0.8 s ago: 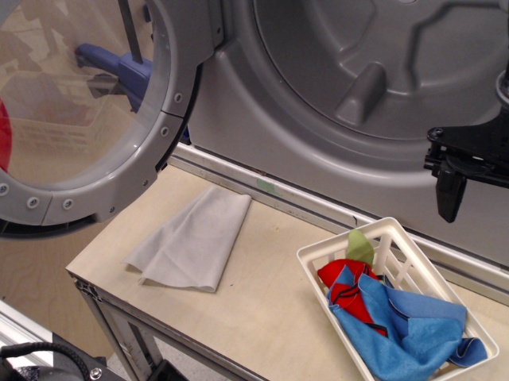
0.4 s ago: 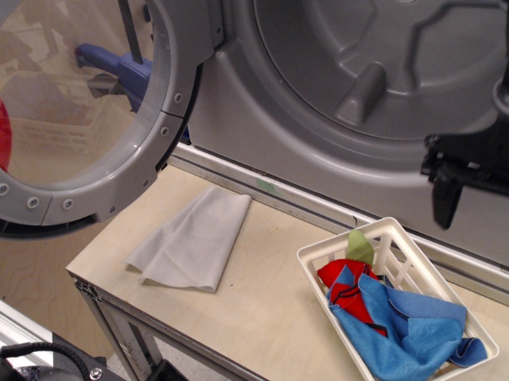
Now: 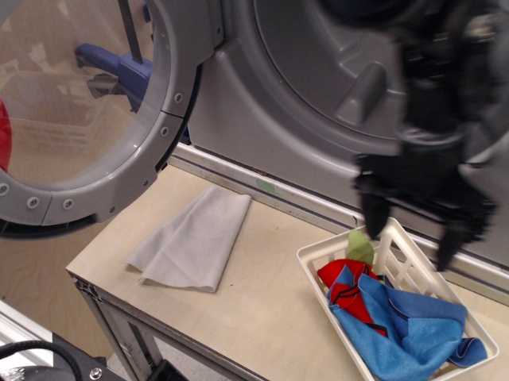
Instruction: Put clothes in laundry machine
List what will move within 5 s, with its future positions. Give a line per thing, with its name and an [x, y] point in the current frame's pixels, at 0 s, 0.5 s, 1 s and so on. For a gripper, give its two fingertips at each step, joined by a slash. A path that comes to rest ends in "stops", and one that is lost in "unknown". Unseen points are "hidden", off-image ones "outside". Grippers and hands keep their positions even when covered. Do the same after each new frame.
bright blue cloth: [394, 333] [394, 333] [394, 334] [392, 338] [396, 337] [401, 333] [407, 310] [434, 205] [437, 121] [433, 87] [429, 84]
small red cloth: [354, 302] [354, 302] [354, 304] [352, 311] [354, 310] [358, 306] [371, 286] [404, 180] [416, 92] [414, 61] [406, 65]
denim-blue garment with dark trim: [436, 322] [436, 322] [436, 323] [435, 327] [440, 328] [446, 326] [469, 295] [429, 302] [422, 303] stops
large red garment with black trim: [375, 314] [375, 314] [375, 315] [371, 323] stops
light green cloth: [358, 279] [358, 279] hidden hidden hidden hidden [348, 291] stops
black robot gripper: [374, 237]/[442, 268] [343, 257]/[396, 289] [337, 284]/[383, 315] [335, 307]/[379, 339] [347, 306]/[380, 329] [364, 299]/[383, 311] [392, 265]/[403, 269] [420, 160]/[431, 164] [429, 76]/[440, 80] [422, 47]/[446, 57] [407, 52]/[453, 71]

